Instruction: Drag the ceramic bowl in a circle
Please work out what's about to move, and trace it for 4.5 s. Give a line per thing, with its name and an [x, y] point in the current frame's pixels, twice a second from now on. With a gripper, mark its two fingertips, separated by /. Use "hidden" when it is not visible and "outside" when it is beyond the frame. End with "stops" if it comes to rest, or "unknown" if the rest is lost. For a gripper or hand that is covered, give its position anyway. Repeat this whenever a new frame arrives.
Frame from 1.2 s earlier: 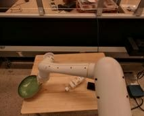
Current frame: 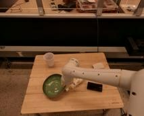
green ceramic bowl: [54, 86] [47, 95] [41, 101] [36, 94] [32, 88] [41, 81] [47, 81] [51, 86] [52, 92] [50, 98]
robot's right gripper: [66, 87]/[62, 86] [64, 94]/[60, 94] [54, 99]/[49, 100] [45, 93]/[41, 94] [45, 85]/[41, 85] [53, 78]/[49, 78] [61, 80]/[57, 79] [64, 85]/[60, 85] [65, 93]/[61, 93] [65, 97]/[58, 97]

